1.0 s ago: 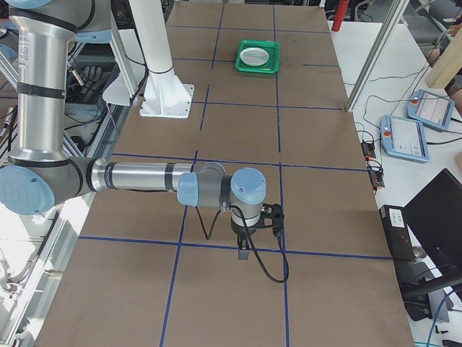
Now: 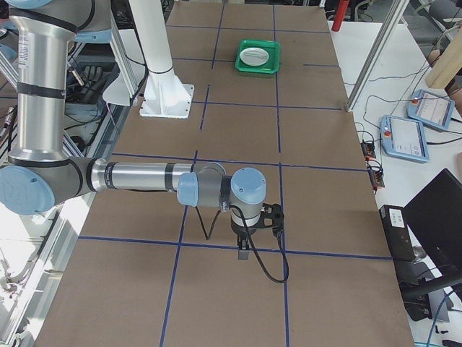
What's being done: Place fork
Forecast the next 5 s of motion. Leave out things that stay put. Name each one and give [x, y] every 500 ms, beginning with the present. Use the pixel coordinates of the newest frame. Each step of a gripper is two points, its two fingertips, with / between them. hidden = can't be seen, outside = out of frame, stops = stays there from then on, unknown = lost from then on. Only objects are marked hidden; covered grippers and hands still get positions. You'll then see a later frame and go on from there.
pale plastic fork: [254, 56] [254, 56] [254, 56] [254, 56] [254, 56] [254, 56] [254, 56] [254, 55] [256, 50] [257, 45] [258, 45]
right gripper: outside outside [259, 38]/[259, 35] [255, 49]/[255, 46] [253, 57]/[253, 54] [253, 58]/[253, 55] [254, 58]/[254, 56] [255, 56]/[255, 55] [256, 51]/[256, 50] [258, 46]/[258, 45] [260, 42]/[260, 40]

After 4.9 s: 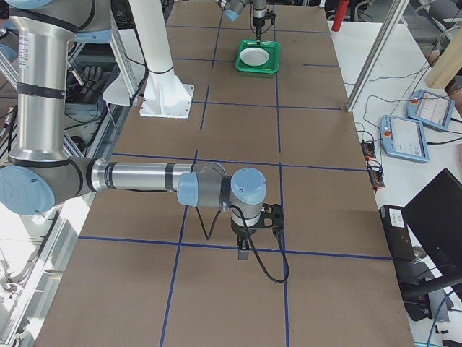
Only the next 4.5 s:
right gripper: [258, 45]/[258, 43] [263, 33]/[263, 32] [268, 22]/[268, 20] [271, 13]/[271, 11] outside outside outside outside outside outside

